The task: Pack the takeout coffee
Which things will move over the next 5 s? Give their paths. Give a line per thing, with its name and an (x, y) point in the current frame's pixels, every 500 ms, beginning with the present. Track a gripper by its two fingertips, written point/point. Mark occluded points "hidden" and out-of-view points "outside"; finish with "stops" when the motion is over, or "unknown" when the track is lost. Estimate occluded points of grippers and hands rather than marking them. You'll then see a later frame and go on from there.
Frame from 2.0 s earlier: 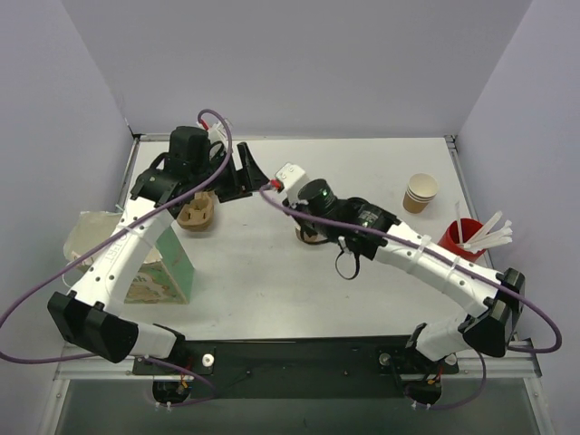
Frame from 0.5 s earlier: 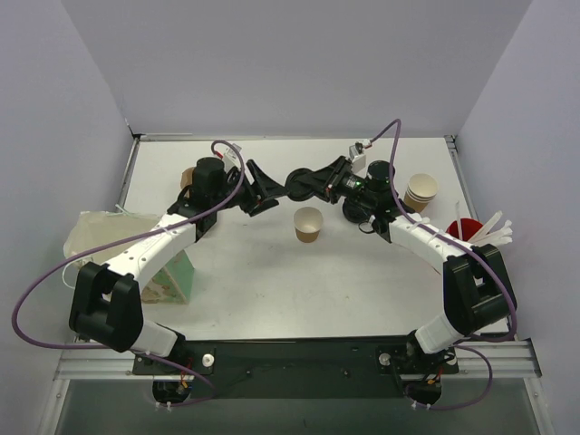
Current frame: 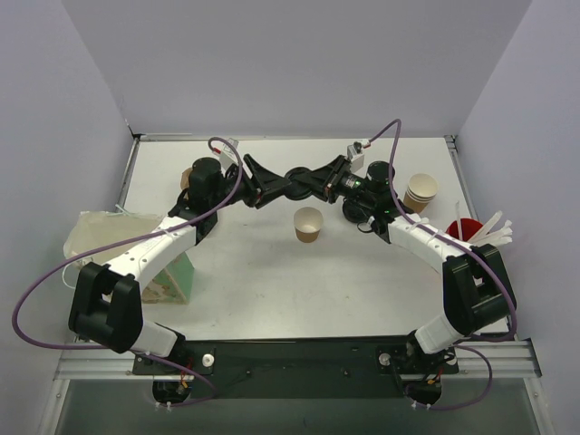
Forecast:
black cup lid: (298, 183) (299, 186) (299, 188) (304, 192) (308, 196) (309, 203) (310, 206) (310, 209) stops
left gripper: (291, 182)/(285, 192) (293, 185)/(288, 193) (294, 187)/(290, 195) (298, 192)/(293, 200) (301, 197)/(296, 204) (302, 202)/(297, 209) (304, 204)/(298, 211) (304, 206)/(298, 213) (303, 209)/(297, 216) stops
right gripper: (300, 177)/(304, 188) (301, 180)/(305, 190) (302, 184)/(306, 193) (305, 187)/(310, 197) (307, 192)/(313, 202) (308, 200)/(315, 210) (309, 203)/(316, 213) (311, 205)/(318, 215) (311, 207)/(318, 217) stops

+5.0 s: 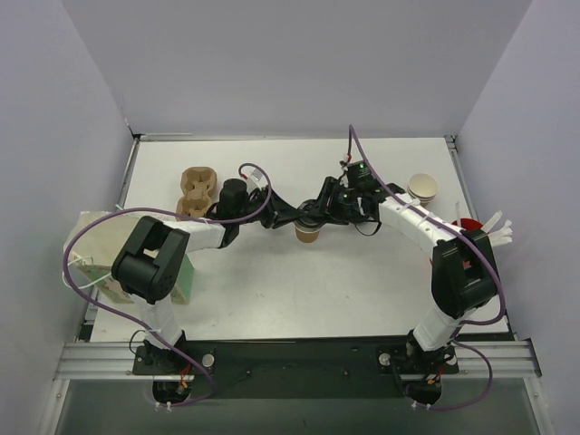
brown paper cup: (308, 225) (308, 225) (308, 225) (308, 225) (308, 225) (304, 224) (302, 223) (298, 222) (293, 221) stops
black cup lid: (310, 213) (310, 214) (310, 214) (310, 216) (309, 217) (308, 217) (306, 217) (302, 216) (298, 215) (295, 215) (293, 214)
left gripper: (302, 212)/(296, 218) (301, 212)/(296, 219) (300, 213)/(296, 219) (299, 213)/(294, 220) (298, 213)/(294, 221) (298, 213)/(294, 222) (298, 212)/(293, 221) (296, 212)/(290, 220) (292, 211)/(287, 219) (290, 212)/(284, 220) (287, 213)/(281, 221)
right gripper: (312, 209)/(320, 219) (312, 210)/(321, 219) (312, 210)/(321, 219) (312, 210)/(322, 220) (312, 210)/(324, 220) (313, 211)/(329, 222) (309, 210)/(326, 221) (307, 210)/(325, 220) (306, 209)/(324, 220) (304, 209)/(322, 220) (300, 208)/(317, 220)

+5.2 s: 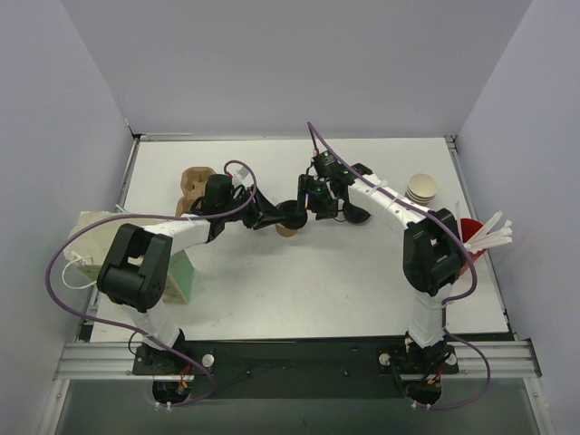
left gripper: (285, 214)/(279, 221) (284, 212)/(277, 220) (280, 213)/(273, 220) (276, 210)/(268, 216) (274, 207)/(264, 214) (278, 212)/(268, 218) (279, 212)/(269, 218) (280, 212)/(271, 218) (280, 213)/(271, 219) (280, 209)/(272, 215) (281, 203)/(272, 210)
right gripper: (298, 208)/(315, 219) (297, 207)/(314, 218) (295, 206)/(314, 217) (293, 205)/(311, 216) (291, 205)/(309, 216) (290, 204)/(308, 215) (288, 203)/(306, 214) (287, 201)/(305, 212) (297, 202)/(310, 214) (296, 199)/(307, 209) (294, 198)/(305, 208)

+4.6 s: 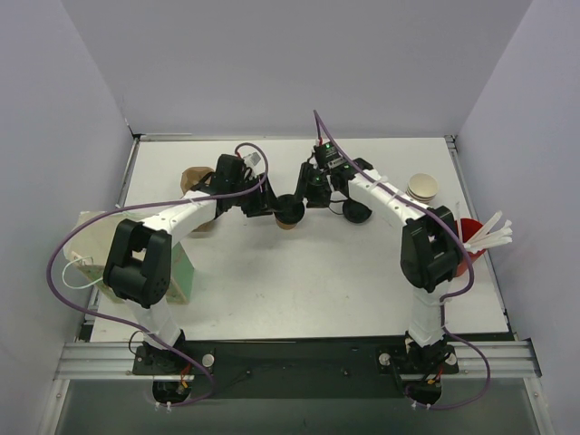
left gripper: (280, 208)/(272, 214) (281, 202)/(273, 208) (280, 197)/(272, 204) (279, 196)/(271, 203) (280, 194)/(271, 202) (282, 194)/(272, 200) (283, 189)/(273, 196) stops
right gripper: (295, 198)/(306, 208) (294, 198)/(305, 209) (293, 198)/(305, 210) (292, 195)/(305, 207) (294, 192)/(304, 202) (292, 198)/(302, 206) (291, 209)/(302, 219) (296, 190)/(313, 198) (296, 187)/(313, 195) (296, 189)/(310, 198) (297, 190)/(309, 200)

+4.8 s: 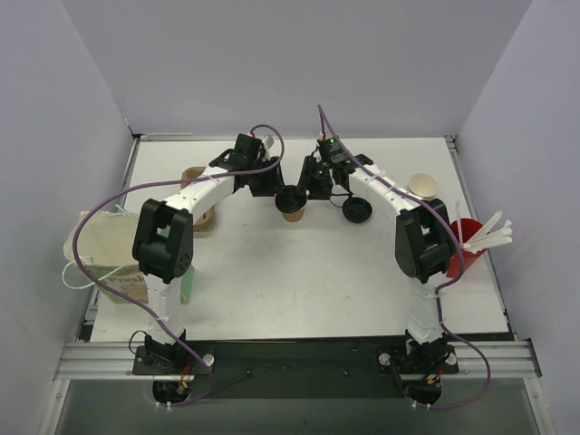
left gripper: (285, 188)/(275, 196) (287, 188)/(277, 196) (288, 189)/(278, 196) (288, 189)/(278, 197) (285, 187)/(274, 194) (279, 193)/(269, 200) (275, 200)/(267, 207) (275, 198)/(267, 206) (276, 196)/(268, 203) stops

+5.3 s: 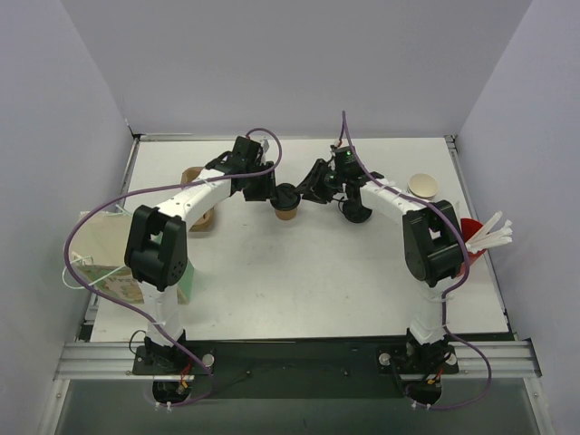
left gripper: (277, 193)/(269, 200) (277, 193)/(269, 200) (277, 193)/(269, 200) (277, 189)/(267, 196) (276, 182)/(265, 188) (277, 182)/(265, 188) (277, 181)/(266, 188) (276, 181)/(264, 188) (276, 183)/(264, 189) (274, 184)/(260, 189) (264, 187)/(250, 191)
right gripper: (296, 189)/(303, 198) (296, 190)/(301, 198) (295, 190)/(300, 197) (294, 189)/(300, 196) (292, 188)/(298, 195) (291, 188)/(297, 195) (289, 188)/(296, 195) (285, 193)/(291, 201) (283, 197)/(290, 207) (289, 195)/(298, 206) (286, 184)/(296, 190)

